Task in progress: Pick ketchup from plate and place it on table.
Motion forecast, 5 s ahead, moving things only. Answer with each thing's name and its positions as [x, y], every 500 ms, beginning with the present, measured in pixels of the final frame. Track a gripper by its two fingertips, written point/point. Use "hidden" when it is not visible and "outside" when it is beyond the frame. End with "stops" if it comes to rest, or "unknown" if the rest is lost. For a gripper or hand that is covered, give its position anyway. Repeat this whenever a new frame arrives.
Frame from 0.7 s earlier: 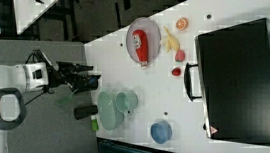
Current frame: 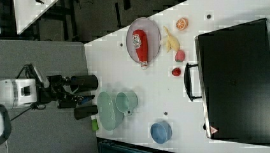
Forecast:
red plush ketchup bottle: [141, 47] [141, 47] [141, 47] [141, 47] [141, 47] [139, 45] [138, 44] [136, 42] [120, 41] [123, 53] [146, 77]
black robot gripper: [86, 82]/[94, 97] [107, 77]/[113, 85] [126, 71]/[131, 73] [135, 62]/[138, 62] [146, 54]/[147, 52] [146, 50]/[147, 49] [144, 48]/[146, 47] [142, 46]/[144, 45] [126, 47]/[129, 46] [129, 61]/[132, 60] [149, 85]/[153, 84]

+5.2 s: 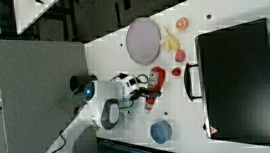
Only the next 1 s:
red plush ketchup bottle: [155, 87] [158, 88] [162, 90]
black robot gripper: [157, 95]/[161, 94] [154, 93]/[158, 91] [151, 91]/[156, 87]

